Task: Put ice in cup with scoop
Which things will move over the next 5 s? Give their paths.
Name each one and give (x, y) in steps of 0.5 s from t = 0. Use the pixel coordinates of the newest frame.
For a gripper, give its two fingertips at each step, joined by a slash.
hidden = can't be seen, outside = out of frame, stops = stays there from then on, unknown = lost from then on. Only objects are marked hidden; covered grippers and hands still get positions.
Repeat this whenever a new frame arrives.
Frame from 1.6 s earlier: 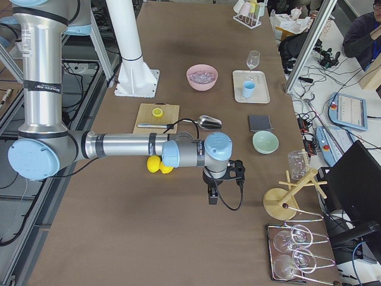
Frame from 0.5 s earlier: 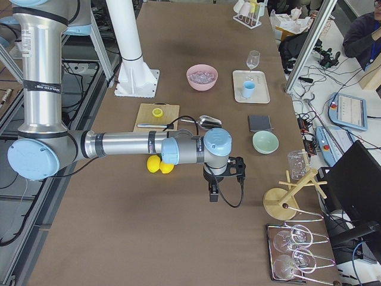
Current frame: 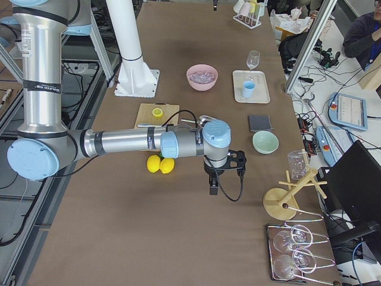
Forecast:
robot's left gripper: (215, 8)/(214, 12) (215, 24)/(210, 27) (212, 37)/(205, 39) (217, 45)/(206, 47) (219, 51)/(207, 53) (218, 58)/(206, 59) (216, 65)/(204, 64) (212, 69)/(200, 68) stops
robot's right gripper: (213, 172)/(213, 192) (214, 171)/(213, 191) (214, 165)/(213, 184) (211, 138)/(209, 156) (204, 117)/(201, 131) (194, 113)/(191, 126) (190, 114)/(188, 126) (185, 114)/(184, 126) (184, 117)/(183, 127) stops

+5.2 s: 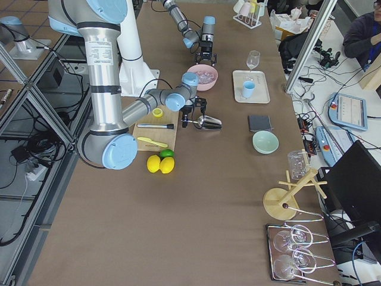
metal scoop: (205, 123) (205, 123) (205, 123) (205, 123) (207, 120) (212, 113) (219, 107) (225, 101) (222, 95) (210, 88) (199, 81)
robot's right gripper: (184, 120)/(184, 127) (184, 120)/(184, 127) (185, 121)/(184, 127) (185, 120)/(185, 126) (185, 121)/(185, 124) (190, 116)/(190, 118) (202, 114)/(203, 116) (210, 112)/(212, 115) (207, 99)/(210, 101) (197, 92)/(200, 93) (184, 87)/(187, 89)

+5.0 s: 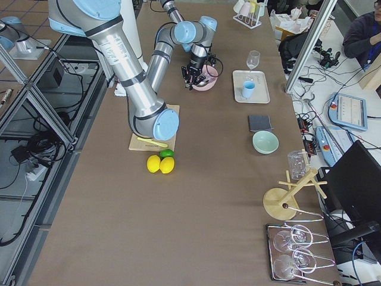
metal scoop: (199, 82) (194, 80) (193, 79) (191, 79) (191, 78) (192, 79) (193, 79) (194, 78) (196, 78) stops
robot's right gripper: (185, 87)/(188, 89) (183, 83)/(186, 85) (183, 79)/(186, 81) (180, 80)/(183, 82) (180, 79)/(183, 80) (181, 78)/(183, 80) (180, 78)/(183, 79) (182, 78)/(185, 80) (184, 78)/(187, 79) stops

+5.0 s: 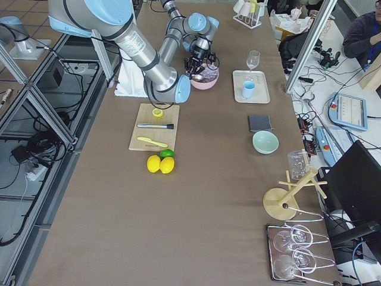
metal scoop: (198, 77) (198, 76) (199, 75) (200, 74) (200, 73) (201, 71) (200, 66) (200, 61) (201, 59) (203, 60) (211, 67)
robot's left gripper: (211, 69)/(198, 69) (211, 69)/(199, 69) (211, 69)/(199, 68) (211, 69)/(199, 68) (211, 68)/(199, 68) (212, 68)/(199, 67) (212, 68)/(199, 67) (212, 67)/(199, 67) (212, 66)/(200, 65) (216, 59)/(204, 59) (217, 58)/(205, 57)
robot's right gripper: (186, 78)/(189, 80) (187, 80)/(190, 81) (187, 81)/(190, 82) (189, 84)/(191, 85) (189, 84)/(192, 85) (189, 84)/(192, 84) (189, 81)/(192, 81) (189, 79)/(192, 80) (192, 75)/(196, 76) (195, 76)/(198, 77) (200, 80)/(203, 82)

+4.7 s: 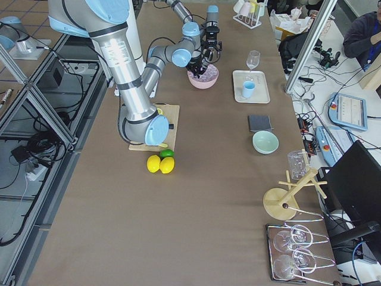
metal scoop: (204, 60) (216, 71) (228, 82) (236, 88) (237, 86) (238, 84) (238, 84) (238, 82) (238, 81) (238, 81) (236, 83)
robot's left gripper: (217, 58)/(204, 58) (218, 57)/(206, 56) (220, 48)/(208, 47) (220, 27)/(212, 29) (217, 9)/(214, 13) (214, 1)/(213, 6) stops
robot's right gripper: (196, 77)/(199, 78) (203, 84)/(206, 85) (212, 95)/(214, 97) (217, 95)/(219, 97) (220, 90)/(223, 92) (221, 85)/(223, 87) (221, 84)/(223, 86) stops

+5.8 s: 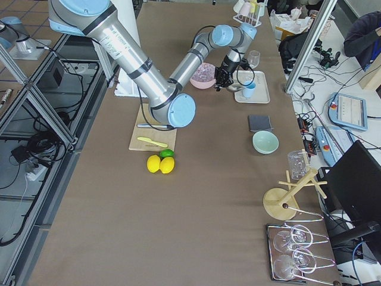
metal scoop: (232, 88) (226, 99) (221, 111) (214, 118) (207, 120) (205, 121) (204, 121) (203, 121) (203, 120) hidden hidden
robot's right gripper: (215, 88)/(217, 91) (203, 98)/(204, 101) (197, 112)/(197, 114) (194, 116)/(193, 118) (186, 119)/(186, 122) (184, 120)/(183, 122) (183, 120)/(183, 122) (183, 119)/(182, 122) (183, 110)/(182, 122) (187, 108)/(186, 121) (193, 117)/(193, 131)

